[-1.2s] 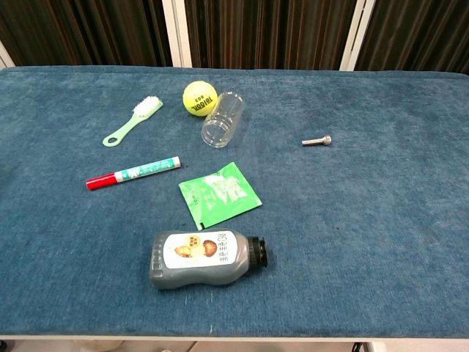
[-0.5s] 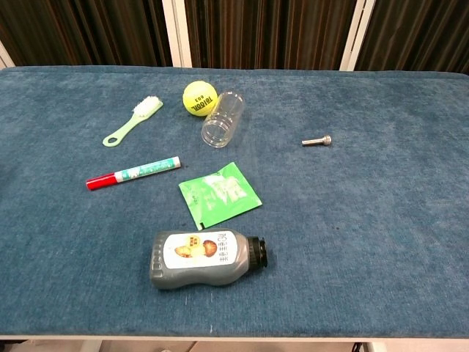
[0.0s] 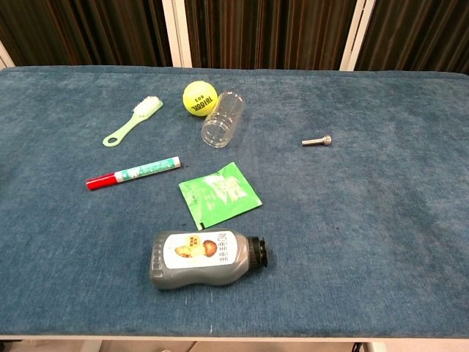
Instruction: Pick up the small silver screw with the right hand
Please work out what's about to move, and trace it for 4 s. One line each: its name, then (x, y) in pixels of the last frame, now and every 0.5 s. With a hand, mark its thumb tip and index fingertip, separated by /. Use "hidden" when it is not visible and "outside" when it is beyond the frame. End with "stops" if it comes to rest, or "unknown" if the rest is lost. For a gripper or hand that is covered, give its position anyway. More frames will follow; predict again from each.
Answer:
small silver screw: (317, 141) (317, 141) (317, 141) (317, 141) (317, 141) (317, 141) (317, 141) (318, 112) (320, 67)
right robot hand: outside (397, 112)/(390, 95) (356, 127)/(345, 111) (335, 136)/(327, 123) (326, 143)/(322, 135) (320, 146)/(318, 137) (316, 147)/(315, 139) (316, 117)/(316, 108) (318, 73)/(317, 62)

